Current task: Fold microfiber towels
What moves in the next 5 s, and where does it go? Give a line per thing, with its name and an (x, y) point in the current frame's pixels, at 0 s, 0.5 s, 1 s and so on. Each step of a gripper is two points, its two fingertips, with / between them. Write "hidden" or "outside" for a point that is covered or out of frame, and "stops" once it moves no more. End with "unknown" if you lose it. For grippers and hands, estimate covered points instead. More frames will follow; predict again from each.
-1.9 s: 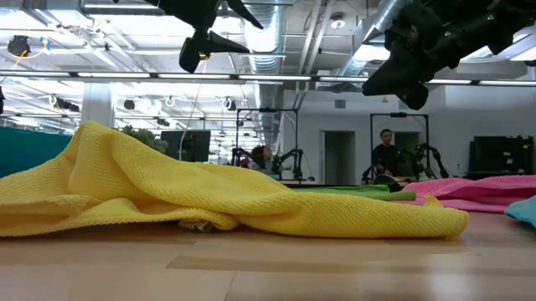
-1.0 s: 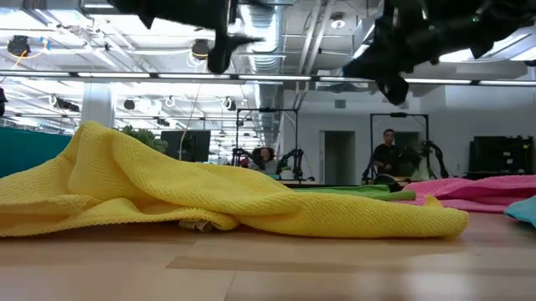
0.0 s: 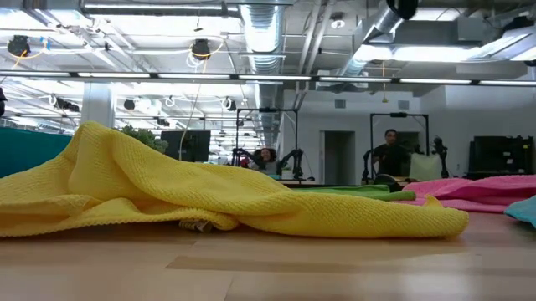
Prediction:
robot's left gripper: outside (242, 34)/(242, 16) (237, 140)/(242, 132) (256, 158)/(263, 151) (256, 158)/(264, 150) (276, 134)/(285, 119) (310, 135)/(318, 120) (334, 159)/(345, 148) (327, 172)/(337, 166) (320, 196)/(331, 194) (318, 197)/(328, 196)
robot's right gripper: outside/(357, 1) (367, 59)/(368, 64) (384, 129)/(385, 133) (406, 161)/(408, 164) (402, 177)/(404, 179) (386, 183)/(389, 185) (390, 169)/(391, 171) (405, 186)/(407, 187) (403, 183)/(405, 185) (408, 186)/(410, 188) (405, 189)/(407, 189)

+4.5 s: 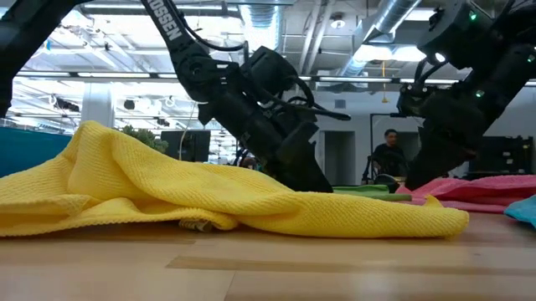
green microfiber towel: (322, 193) (321, 193) (320, 193) (319, 193) (318, 193) (317, 193) (315, 193) (314, 193) (309, 193) (307, 193) (305, 193)
robot's left gripper: (320, 196)/(331, 194) (318, 197)/(328, 196) (316, 198)/(327, 197) (315, 199)/(325, 198) (314, 200)/(325, 198) (312, 196)/(323, 192) (313, 155)/(324, 145) (282, 175)/(291, 169) (253, 199)/(258, 197) (247, 201)/(255, 196) (255, 169)/(261, 163)
robot's right gripper: (408, 186)/(410, 188) (405, 189)/(407, 189) (398, 185)/(399, 184) (398, 187)/(398, 187) (402, 193)/(402, 193) (396, 197)/(397, 197) (385, 149)/(393, 155) (371, 168)/(380, 174) (441, 200)/(454, 204) (438, 167)/(452, 171) (384, 166)/(408, 175)

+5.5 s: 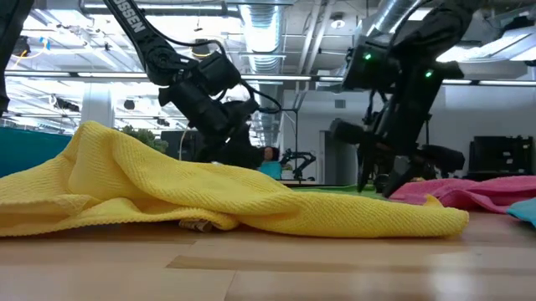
robot's left gripper: (253, 172)/(258, 167) (246, 177)/(251, 173) (250, 177)/(254, 173) (248, 178)/(253, 175) (242, 179)/(247, 175) (244, 180)/(249, 176) (240, 183)/(245, 180) (255, 170)/(259, 164) (279, 127)/(283, 114) (279, 126)/(286, 105) (297, 133)/(304, 113)
robot's right gripper: (360, 191)/(384, 198) (361, 192)/(376, 195) (361, 194)/(367, 195) (358, 192)/(379, 197) (345, 175)/(367, 181) (362, 194)/(378, 197) (370, 199)/(384, 200) (368, 162)/(381, 164) (386, 149)/(401, 150) (388, 167)/(413, 167) (382, 170)/(402, 171)

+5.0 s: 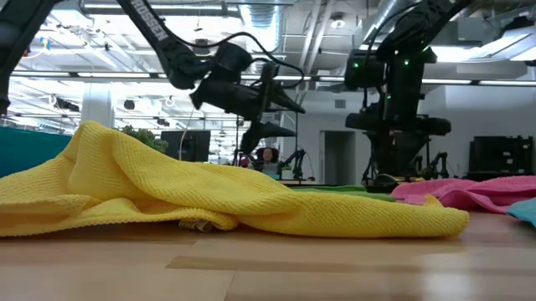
green microfiber towel: (306, 193) (306, 193) (306, 193) (306, 193) (306, 193) (306, 193) (303, 191) (297, 187) (290, 182) (283, 181) (275, 183)
robot's left gripper: (297, 133)/(304, 113) (318, 124)/(324, 103) (321, 128)/(327, 106) (314, 134)/(319, 112) (310, 135)/(316, 113) (308, 136)/(313, 113) (305, 121)/(307, 96) (298, 73)/(296, 46) (286, 42)/(283, 13) (268, 50)/(266, 21) (266, 53)/(264, 24)
robot's right gripper: (382, 170)/(402, 171) (389, 159)/(408, 164) (387, 151)/(408, 162) (371, 183)/(394, 193) (358, 190)/(380, 197) (368, 199)/(380, 202) (374, 199)/(374, 199) (350, 174)/(351, 174) (310, 177)/(311, 177) (285, 177)/(287, 178) (282, 176)/(284, 177)

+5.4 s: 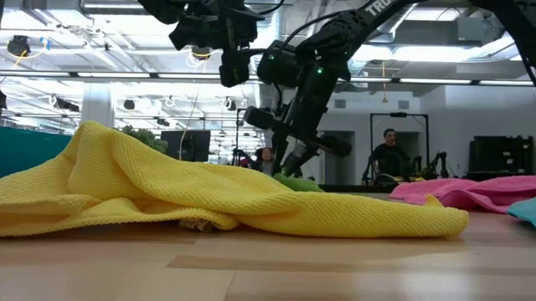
robot's left gripper: (266, 53)/(264, 24) (259, 59)/(257, 31) (257, 62)/(256, 35) (257, 65)/(256, 38) (255, 68)/(256, 42) (233, 98)/(234, 74) (211, 156)/(219, 137) (195, 177)/(212, 164) (202, 184)/(219, 174) (206, 203)/(222, 194) (220, 195)/(221, 195)
robot's right gripper: (272, 173)/(285, 177) (272, 133)/(291, 142) (271, 152)/(287, 159) (271, 176)/(285, 181) (259, 178)/(273, 184) (287, 142)/(303, 148) (297, 164)/(319, 170) (309, 163)/(330, 167) (317, 165)/(337, 168) (329, 155)/(347, 157) (305, 150)/(317, 155)

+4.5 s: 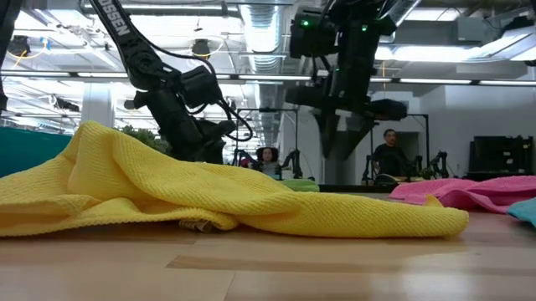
green microfiber towel: (265, 187) (265, 187) (269, 187) (271, 187) (275, 182) (280, 178) (286, 178) (298, 177) (303, 178) (308, 178) (309, 179)
robot's left gripper: (206, 203)/(222, 194) (220, 195)/(221, 195) (225, 191)/(226, 190) (227, 189)/(228, 188) (243, 171)/(244, 171) (256, 160)/(257, 160) (277, 162)/(278, 162) (301, 166)/(301, 166) (309, 158)/(309, 158) (313, 167)/(313, 166) (316, 167)/(316, 167)
robot's right gripper: (329, 155)/(347, 157) (305, 150)/(317, 155) (314, 183)/(315, 184) (313, 185)/(315, 186) (310, 173)/(312, 174) (324, 182)/(325, 183) (326, 183)/(327, 184) (343, 170)/(345, 171) (347, 187)/(348, 188) (348, 194)/(349, 195) (347, 193)/(348, 194)

